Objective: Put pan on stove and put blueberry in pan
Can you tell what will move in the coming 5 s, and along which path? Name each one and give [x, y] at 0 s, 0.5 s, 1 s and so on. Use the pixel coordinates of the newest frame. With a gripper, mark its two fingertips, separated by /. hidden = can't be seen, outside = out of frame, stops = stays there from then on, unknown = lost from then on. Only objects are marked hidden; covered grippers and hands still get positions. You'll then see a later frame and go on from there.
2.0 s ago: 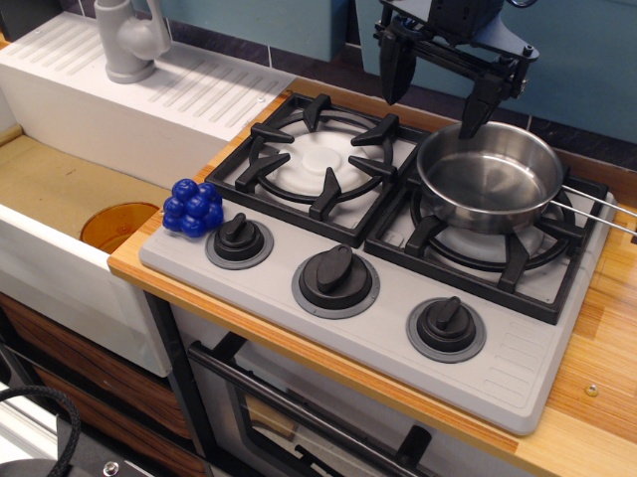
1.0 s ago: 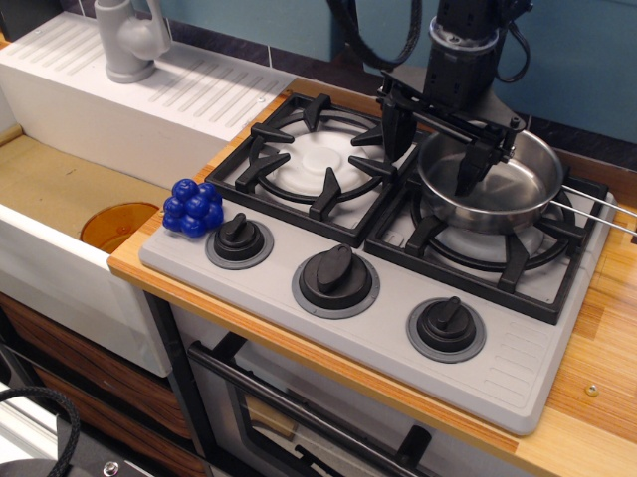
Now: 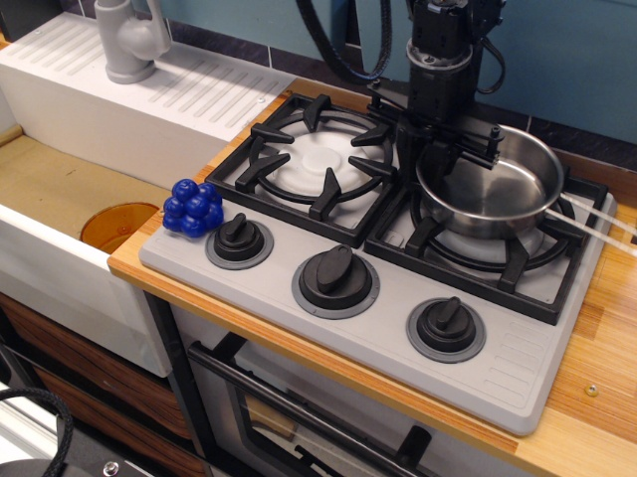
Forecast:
steel pan with wire handle: [492, 182] [476, 193] [468, 177] [430, 122] [378, 95] [346, 76] [321, 87] [317, 118] [318, 132] stops
black robot gripper: [409, 181]/[428, 192] [394, 176]/[412, 185] [390, 148]/[409, 155] [355, 92]/[371, 100] [308, 68]/[322, 77] [281, 55]/[294, 63] [262, 73]/[274, 81] [267, 77]/[292, 89] [272, 56]/[314, 76] [259, 43]/[309, 71] [237, 49]/[287, 78]

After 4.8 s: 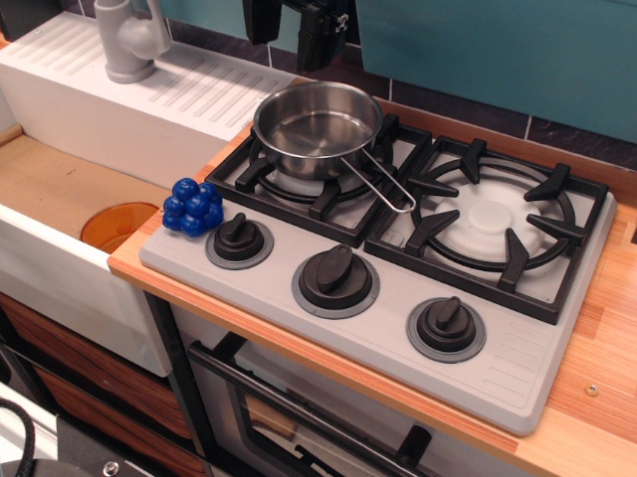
blue toy blueberry cluster: [193, 208] [193, 208] [193, 208] [193, 208] [193, 208] [193, 208] [192, 208] [188, 207] [180, 193] [170, 143] [196, 85]
black robot gripper: [259, 43]/[309, 71] [203, 58]/[255, 89] [167, 85]/[220, 120] [161, 131]/[212, 172] [158, 157]/[208, 199] [156, 178]/[204, 219] [158, 196]/[205, 236] [158, 207]/[204, 240] [150, 199]/[195, 229] [140, 148]/[189, 179] [164, 91]/[218, 122]

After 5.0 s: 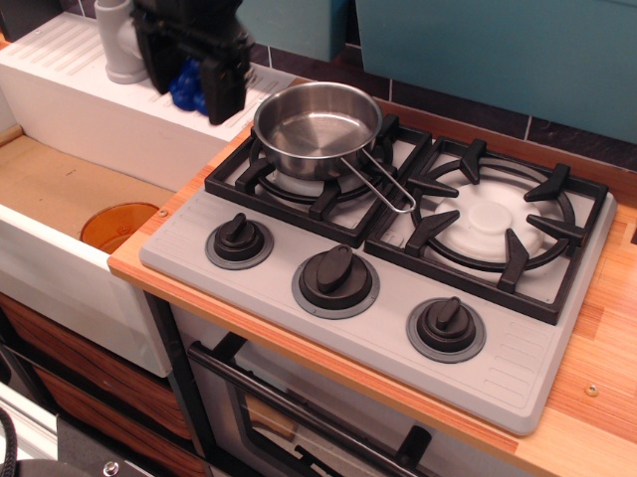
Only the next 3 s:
blue toy blueberry cluster: [196, 85] [254, 80] [296, 70] [316, 67] [297, 132] [316, 134] [334, 136]
black robot gripper: [164, 91]/[218, 122] [220, 86]/[278, 116] [261, 77]/[319, 107] [282, 73]/[337, 103] [281, 72]/[342, 105] [277, 75]/[339, 109] [273, 79]/[335, 112]

